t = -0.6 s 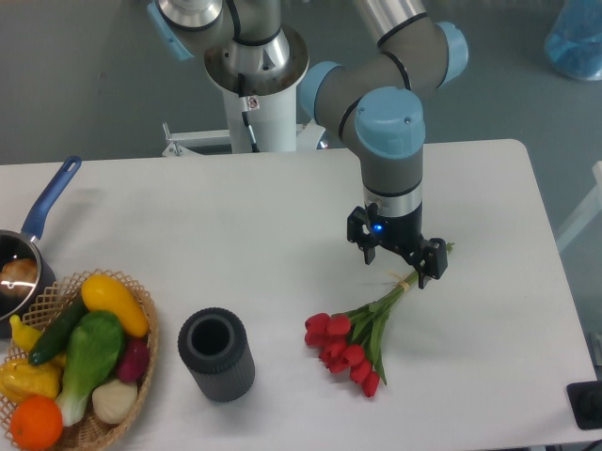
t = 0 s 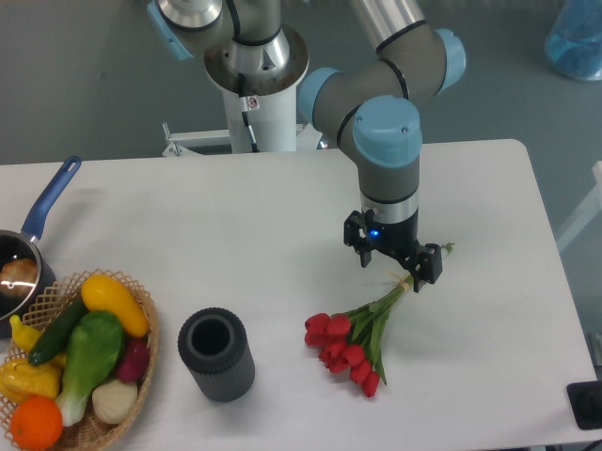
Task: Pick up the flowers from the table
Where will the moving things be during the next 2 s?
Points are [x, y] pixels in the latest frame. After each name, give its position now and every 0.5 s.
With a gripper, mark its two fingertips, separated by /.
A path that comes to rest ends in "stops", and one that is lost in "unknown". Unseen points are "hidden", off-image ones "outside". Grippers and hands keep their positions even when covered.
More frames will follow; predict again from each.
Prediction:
gripper: [416, 286]/[367, 263] [407, 295]/[362, 272] [398, 308]/[355, 283] [384, 329]/[345, 302] [363, 325]/[357, 321]

